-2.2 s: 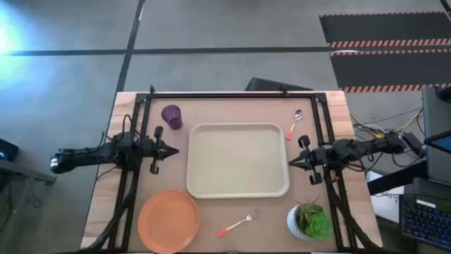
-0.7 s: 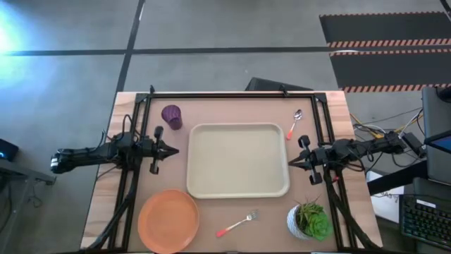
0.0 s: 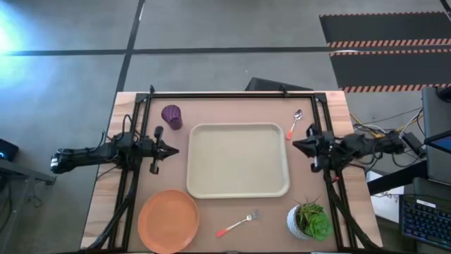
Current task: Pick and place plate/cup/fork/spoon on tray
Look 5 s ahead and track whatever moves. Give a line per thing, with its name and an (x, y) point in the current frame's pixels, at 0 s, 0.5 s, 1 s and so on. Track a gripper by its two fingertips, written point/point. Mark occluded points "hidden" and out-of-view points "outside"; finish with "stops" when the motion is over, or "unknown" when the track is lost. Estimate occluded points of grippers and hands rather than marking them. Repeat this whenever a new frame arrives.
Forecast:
robot's left gripper: (178, 151)/(178, 151) (177, 150)/(177, 150) (156, 138)/(156, 138) (151, 131)/(151, 131) (166, 112)/(169, 118) (170, 113)/(175, 120) (177, 111)/(181, 118) (175, 105)/(180, 111) (176, 106)/(181, 112) (170, 117)/(174, 123) (174, 112)/(178, 118)
robot's right gripper: (293, 143)/(293, 143) (296, 134)/(296, 133) (288, 130)/(288, 130) (293, 118)/(293, 118) (296, 113)/(297, 109) (303, 108)/(304, 103) (302, 111)/(303, 106) stops

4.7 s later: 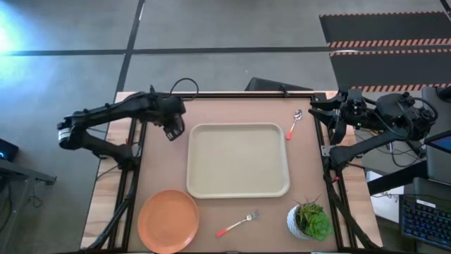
purple cup: (172, 117) (172, 117) (172, 117) (174, 117) (183, 113) (199, 121) hidden hidden hidden hidden hidden
robot's left gripper: (169, 115)/(173, 122) (172, 110)/(176, 116) (176, 116)/(179, 122) (177, 121)/(177, 121) (180, 115)/(180, 115) (198, 124)/(198, 124) (209, 136)/(209, 136) (237, 134)/(237, 134) (210, 136)/(210, 136) (202, 143)/(202, 143) (211, 140)/(211, 140)

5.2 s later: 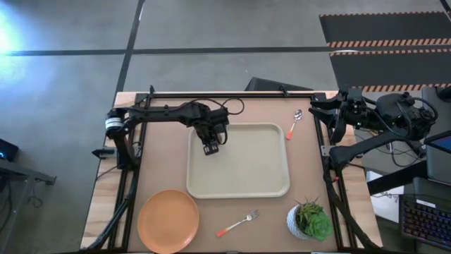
orange plate: (168, 222) (168, 222) (168, 222) (168, 222) (168, 222) (168, 222) (168, 222) (169, 221) (171, 221) (173, 221) (199, 209)
robot's left gripper: (214, 139)/(214, 139) (206, 138)/(206, 138) (209, 138)/(210, 140) (205, 128)/(206, 135) (187, 127)/(190, 133) (164, 163)/(168, 169) (167, 193)/(169, 199) (162, 191)/(164, 197) (163, 191)/(165, 197) (162, 198)/(162, 199) (185, 197)/(185, 197)

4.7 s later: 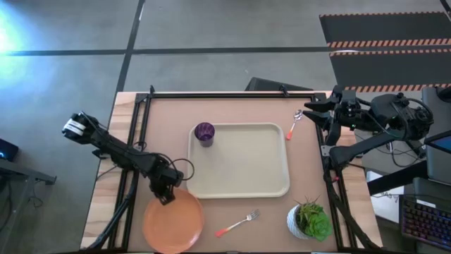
orange plate: (173, 221) (216, 201) (235, 181) (240, 174) (244, 167) (247, 162) (245, 163) stops
robot's left gripper: (165, 200)/(165, 200) (195, 185)/(195, 185) (215, 161)/(215, 161) (232, 141)/(232, 141) (233, 142)/(233, 142) (230, 140)/(230, 140) (229, 141)/(229, 141) (229, 141)/(229, 141) (228, 138)/(229, 141) (236, 126)/(238, 130) (212, 111)/(214, 116)
robot's right gripper: (295, 114)/(296, 108) (295, 114)/(296, 108) (295, 114)/(296, 108) (295, 115)/(296, 108) (294, 115)/(296, 109) (295, 115)/(296, 109) (295, 115)/(296, 109) (295, 115)/(296, 109) (295, 115)/(296, 109) (294, 117)/(295, 115) (286, 138)/(286, 138)

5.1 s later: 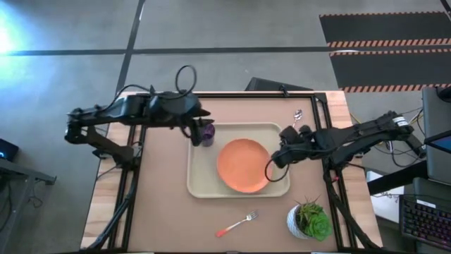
purple cup: (205, 135) (205, 135) (205, 135) (205, 135) (198, 135) stops
orange plate: (245, 165) (245, 165) (246, 165) (246, 166) (239, 166) (239, 166) (239, 166) (236, 166) (230, 167) stops
beige tray: (238, 161) (238, 161) (238, 161) (238, 161) (231, 161) stops
robot's left gripper: (206, 110)/(208, 116) (192, 119)/(195, 125) (187, 122)/(188, 129) (184, 129)/(185, 137) (182, 131)/(182, 139) stops
robot's right gripper: (279, 144)/(280, 144) (270, 150)/(270, 150) (266, 144)/(266, 144) (263, 149)/(263, 149) (256, 148)/(256, 148) (266, 145)/(266, 145) (269, 140)/(269, 140) (260, 154)/(260, 154) (248, 150)/(248, 150) (258, 151)/(258, 151) (252, 153)/(252, 153)

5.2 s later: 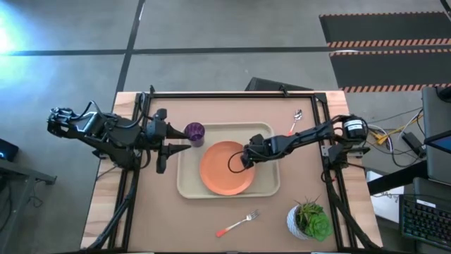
orange plate: (228, 168) (221, 169) (220, 169) (218, 169) (217, 169) (215, 169) (215, 169) (218, 170) stops
robot's right gripper: (251, 156)/(251, 156) (243, 156)/(243, 156) (242, 154)/(243, 154) (240, 154)/(240, 154) (243, 154)/(243, 154) (236, 155)/(237, 155) (257, 158)/(258, 158) (261, 156)/(261, 156) (264, 132)/(264, 132) (280, 125)/(283, 124) (286, 130)/(292, 130)

